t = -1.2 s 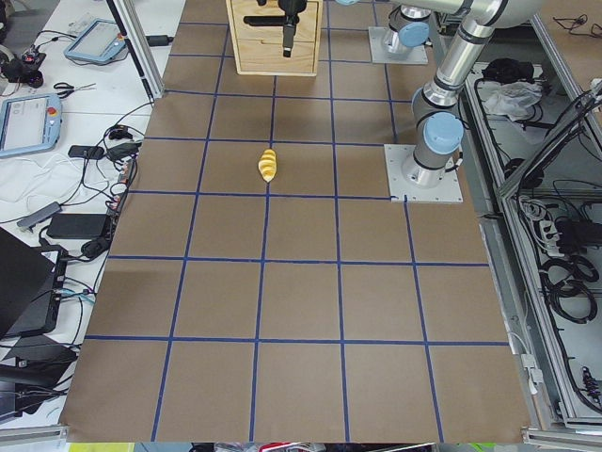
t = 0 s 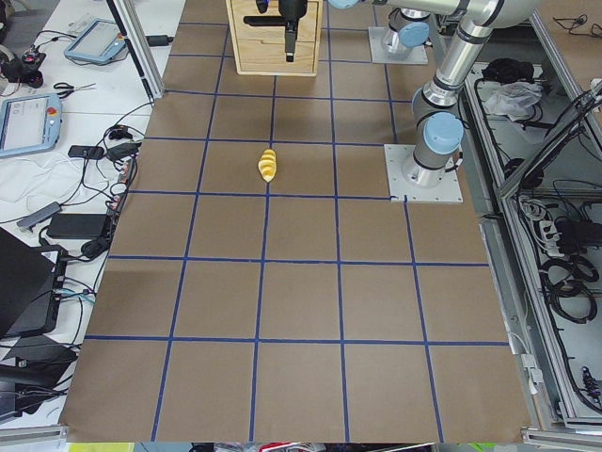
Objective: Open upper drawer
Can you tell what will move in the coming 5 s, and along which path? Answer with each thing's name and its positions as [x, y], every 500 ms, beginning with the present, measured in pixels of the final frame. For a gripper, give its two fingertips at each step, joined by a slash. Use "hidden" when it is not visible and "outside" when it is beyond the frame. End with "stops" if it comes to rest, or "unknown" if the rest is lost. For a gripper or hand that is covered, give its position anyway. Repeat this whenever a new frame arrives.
wooden upper drawer with black handle: [275, 8] [275, 8] [275, 8] [275, 8] [275, 8] [275, 8] [275, 8] [275, 8] [275, 12] [275, 16] [274, 22]
black two-finger gripper: [290, 61]/[290, 54] [276, 62]/[276, 55] [269, 54]/[269, 48] [266, 45]/[267, 39] [267, 42]/[268, 36] [268, 40]/[269, 33] [268, 39]/[269, 33] [268, 40]/[269, 36] [267, 47]/[268, 43] [267, 54]/[267, 50] [265, 62]/[265, 58]

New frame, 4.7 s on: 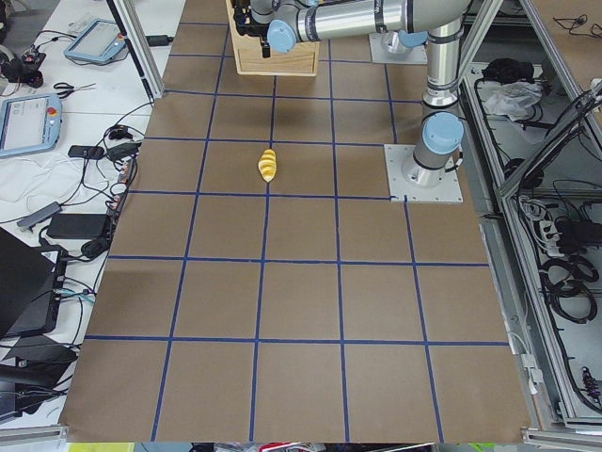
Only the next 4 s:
wooden upper drawer with black handle: [275, 18] [274, 25] [274, 32] [274, 36] stops
black two-finger gripper: [266, 56]/[266, 53] [264, 65]/[264, 61] [262, 72]/[262, 67] [262, 77]/[262, 71] [262, 80]/[263, 74] [263, 81]/[263, 74] [276, 71]/[276, 64] [282, 65]/[282, 57] [280, 62]/[280, 55]

